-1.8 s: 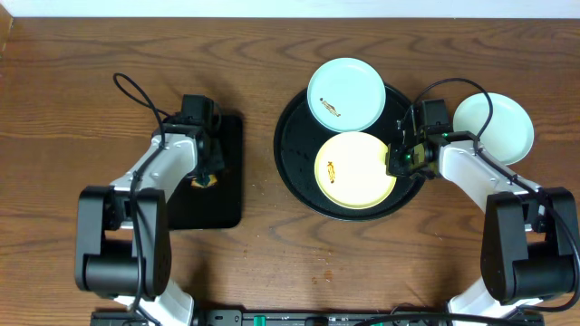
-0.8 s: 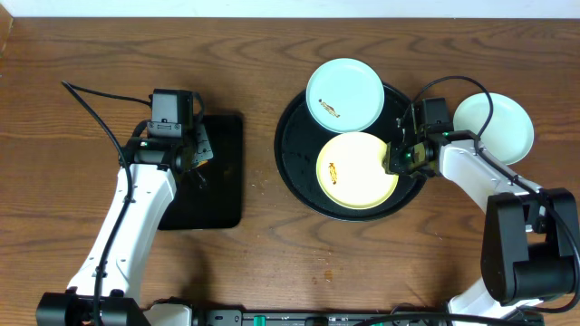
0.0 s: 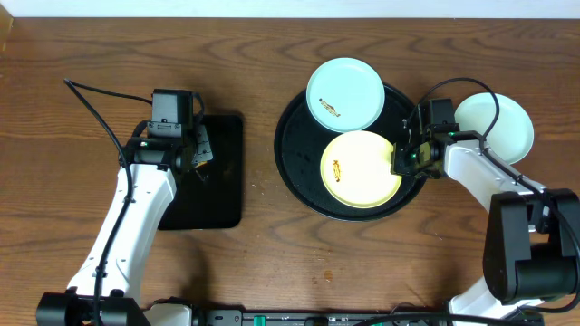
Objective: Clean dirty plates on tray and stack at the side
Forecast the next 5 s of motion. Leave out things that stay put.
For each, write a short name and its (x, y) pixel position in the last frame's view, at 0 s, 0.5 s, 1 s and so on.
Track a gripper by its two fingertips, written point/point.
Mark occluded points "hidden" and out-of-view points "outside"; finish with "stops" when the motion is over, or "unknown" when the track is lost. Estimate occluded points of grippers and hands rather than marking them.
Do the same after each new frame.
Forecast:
green and yellow sponge: (196, 153) (195, 149) (249, 145) (292, 145) (317, 152) (332, 157) (334, 159) (335, 161) (341, 165) (357, 178) (304, 126)
robot's left gripper: (186, 144)/(188, 143) (185, 136)/(187, 136) (224, 123)/(227, 123) (304, 148)/(306, 148) (333, 157)/(335, 157) (336, 148)/(338, 149) (334, 157)/(336, 158) (333, 160)/(335, 161) (340, 163)/(342, 163) (360, 174)/(362, 175) (290, 122)/(292, 122)

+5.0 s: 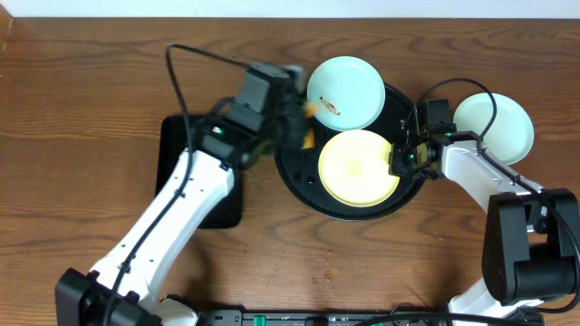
yellow plate: (359, 168) (359, 168) (359, 168) (369, 153) (375, 137) (364, 118) (358, 106) (359, 107) (394, 107) (480, 98) (500, 118)
green and yellow sponge: (304, 126) (208, 161) (208, 174) stops
robot's left gripper: (290, 122)/(292, 122) (202, 155)/(204, 155) (184, 168)/(217, 163) stops
robot's right gripper: (395, 167)/(395, 167) (395, 167)/(395, 167) (395, 167)/(395, 167) (419, 149)/(419, 149) (411, 128)/(411, 128) (382, 115)/(382, 115) (387, 111)/(387, 111) (389, 115)/(389, 115) (406, 110)/(406, 110) (530, 102)/(530, 102) (534, 125)/(543, 132)

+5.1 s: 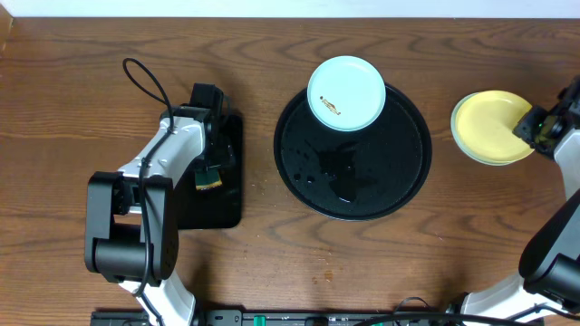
light blue plate: (346, 93) (346, 93) (346, 93) (346, 103) (359, 129) (357, 143) (356, 145) (353, 147) stops
robot's left gripper: (182, 168)/(219, 162) (182, 168)/(219, 162) (182, 168)/(219, 162) (182, 168)/(219, 162) (182, 168)/(219, 162) (182, 168)/(219, 162) (182, 168)/(219, 162) (182, 168)/(219, 162) (186, 161)/(225, 154) (195, 160)/(225, 154) (203, 157)/(210, 156)
robot's right gripper: (524, 124)/(544, 138) (461, 87)/(479, 90) (384, 75)/(401, 71) (383, 93)/(383, 93) (398, 125)/(398, 125) (383, 145)/(400, 150) (382, 127)/(396, 125) (390, 146)/(391, 146) (388, 146)/(391, 145) (385, 146)/(389, 145) (383, 146)/(391, 145)

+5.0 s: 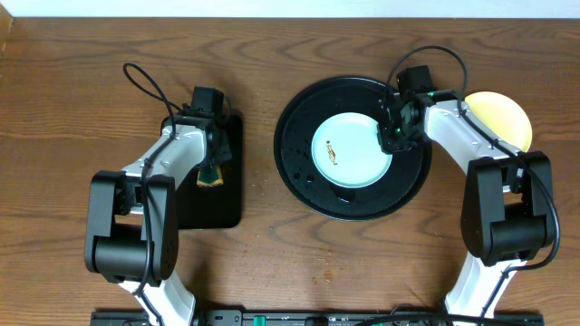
green and yellow sponge: (209, 172) (206, 179) (204, 184) (202, 178) (194, 162) (194, 146) (198, 149) (199, 153) (199, 142) (216, 146) (270, 141)
robot's left gripper: (203, 157)/(210, 156) (196, 179)/(206, 177) (188, 182)/(211, 179) (198, 181)/(200, 181) (183, 151)/(185, 151) (183, 134)/(186, 134) (190, 138)/(193, 138) (192, 142)/(194, 141) (197, 127)/(199, 127) (210, 131)/(212, 130) (293, 118)/(295, 118)

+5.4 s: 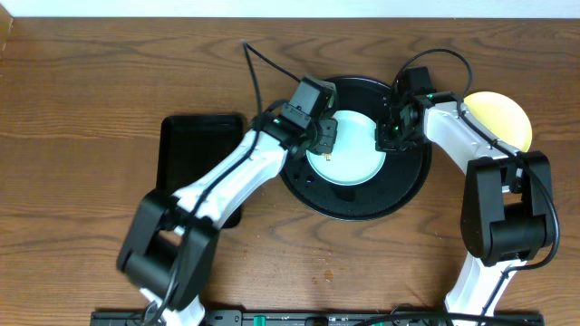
green and yellow sponge: (321, 136) (322, 143) (325, 145) (339, 150) (345, 113) (337, 113) (332, 131) (330, 135) (333, 142) (340, 149) (339, 138)
robot's left gripper: (322, 129)/(324, 129) (322, 136)/(324, 137) (325, 139)/(327, 140) (343, 148)/(345, 148) (362, 110)/(364, 110) (333, 118)/(334, 119) (335, 124)/(337, 124) (329, 134)/(331, 134) (331, 138)/(332, 138) (352, 155)/(353, 155) (336, 103)/(338, 103)

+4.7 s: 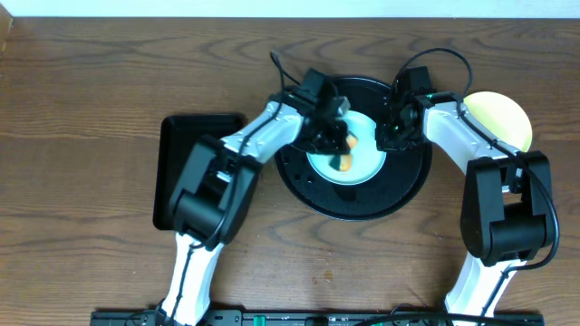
green and yellow sponge: (343, 152) (337, 129) (324, 145) (329, 142) (339, 135) (334, 139) (330, 144) (334, 153) (337, 160) (333, 160) (333, 157)
robot's left gripper: (345, 148)/(347, 148) (336, 113)/(338, 113) (324, 140)/(326, 140) (331, 141)/(333, 141) (339, 128)/(341, 127) (317, 112)/(319, 112) (329, 138)/(331, 138) (334, 152)/(336, 151) (335, 160)/(337, 159) (329, 157)/(331, 157) (330, 153)/(331, 152)

